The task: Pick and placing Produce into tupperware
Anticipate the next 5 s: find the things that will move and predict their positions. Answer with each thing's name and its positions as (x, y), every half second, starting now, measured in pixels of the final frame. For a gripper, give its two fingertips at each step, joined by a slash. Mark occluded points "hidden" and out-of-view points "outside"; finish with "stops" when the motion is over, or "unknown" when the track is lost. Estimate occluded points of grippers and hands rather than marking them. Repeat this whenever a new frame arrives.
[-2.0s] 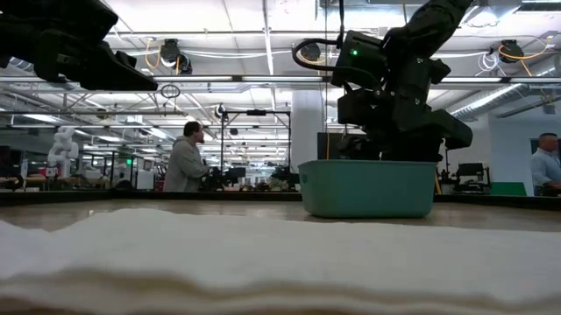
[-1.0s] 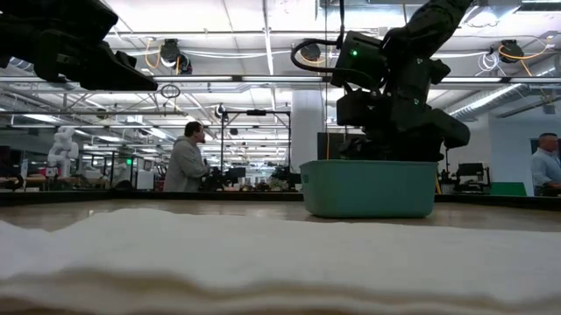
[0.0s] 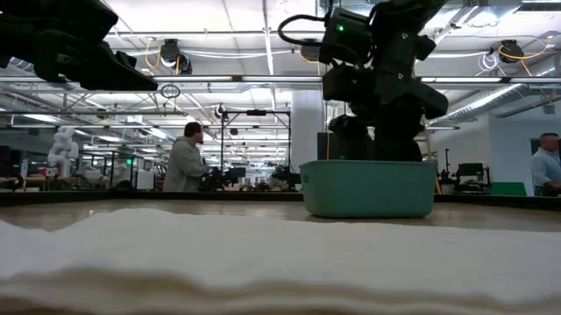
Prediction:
robot's left gripper: (157, 87)/(155, 87) (157, 87)/(155, 87) (157, 87)/(155, 87) (157, 87)/(155, 87) (157, 88)/(155, 88) (157, 88)/(155, 88) (157, 87)/(155, 87) (157, 87)/(155, 87) (161, 83)/(159, 83) (167, 73)/(166, 73) (180, 68)/(181, 67)
robot's right gripper: (366, 183)/(346, 184) (361, 180)/(354, 180) (361, 181)/(361, 181) (344, 139)/(344, 139) (338, 88)/(338, 88) (356, 59)/(356, 59) (377, 63)/(377, 63) (392, 53)/(392, 53) (399, 83)/(399, 83) (402, 81)/(402, 81) (405, 85)/(405, 85)

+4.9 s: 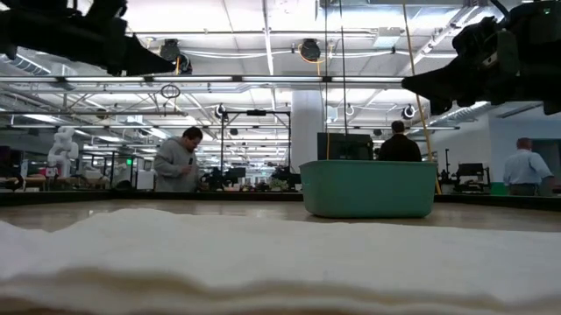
robot's left gripper: (175, 69)/(176, 68) (221, 53)/(222, 52) (258, 52)/(258, 50) (288, 52)/(288, 51) (300, 72)/(301, 70) (321, 90)/(322, 88) (320, 109)/(319, 109) (325, 106)/(324, 106) (341, 102)/(329, 105) (345, 147)/(318, 157) (344, 149)/(315, 161)
robot's right gripper: (405, 88)/(405, 88) (405, 86)/(405, 86) (405, 88)/(405, 88) (405, 88)/(405, 88) (405, 92)/(405, 92) (405, 92)/(405, 92) (405, 95)/(405, 95) (405, 96)/(405, 96) (404, 99)/(404, 99) stops

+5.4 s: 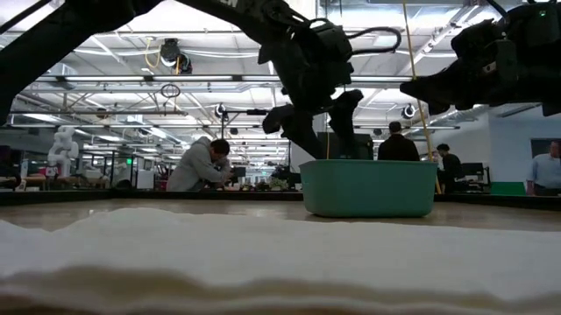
robot's left gripper: (355, 148)/(326, 160) (353, 165)/(326, 175) (357, 173)/(332, 183) (352, 187)/(326, 195) (349, 193)/(323, 200) (351, 205)/(325, 212) (347, 208)/(331, 212) (349, 206)/(340, 210) (347, 194)/(342, 196) (345, 190)/(344, 191) (348, 187)/(344, 189)

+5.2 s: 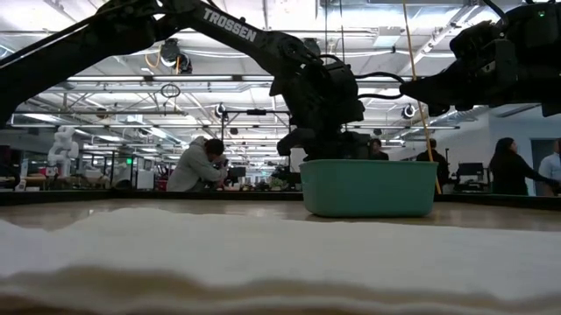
red strawberry: hidden hidden hidden (340, 151) (335, 118) (322, 84) (309, 50) (316, 45) (324, 39) (331, 34) (351, 69)
robot's left gripper: (346, 188)/(346, 188) (344, 190)/(344, 190) (343, 188)/(343, 188) (352, 134)/(352, 134) (351, 106)/(351, 106) (336, 48)/(336, 48) (320, 34)/(320, 34) (294, 29)/(294, 29) (309, 45)/(309, 45) (341, 12)/(341, 12) (368, 54)/(368, 54)

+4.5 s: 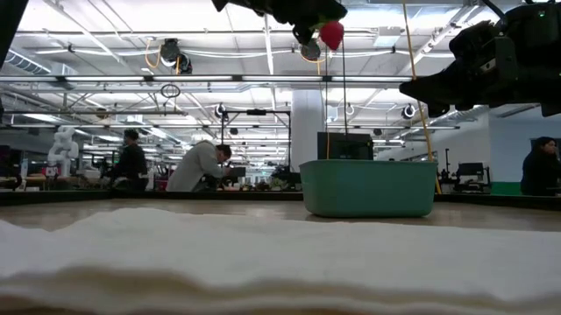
red strawberry: (331, 34) (351, 69) (370, 104) (387, 136) (394, 154) hidden hidden hidden hidden hidden hidden
robot's left gripper: (341, 12)/(341, 12) (368, 54)/(368, 54) (387, 90)/(387, 90) (404, 111)/(404, 111) (410, 132)/(410, 132) (406, 147)/(406, 147) (407, 150)/(407, 150) (409, 155)/(409, 155) (411, 155)/(411, 155) (406, 158)/(406, 158) (406, 177)/(406, 177)

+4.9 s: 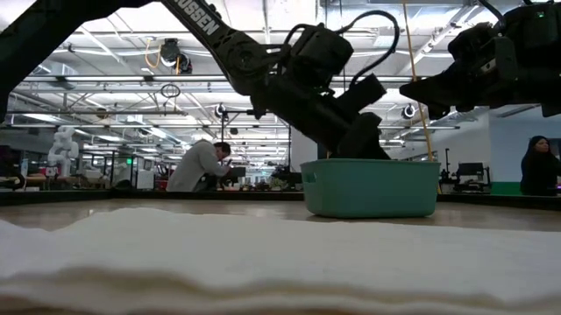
robot's left gripper: (405, 175)/(405, 175) (405, 180)/(405, 180) (403, 181)/(404, 182) (400, 183)/(403, 184) (407, 170)/(410, 170) (394, 117)/(396, 117) (368, 90)/(368, 90) (317, 27)/(317, 27) (252, 24)/(252, 24) (211, 48)/(211, 48) (197, 84)/(197, 84)
robot's right gripper: (403, 97)/(403, 97) (402, 98)/(402, 98) (402, 98)/(402, 98) (402, 98)/(402, 98) (402, 98)/(402, 98) (403, 100)/(403, 100) (403, 99)/(403, 99) (403, 100)/(403, 100) (403, 100)/(403, 100) (410, 81)/(410, 81) (411, 82)/(411, 82)

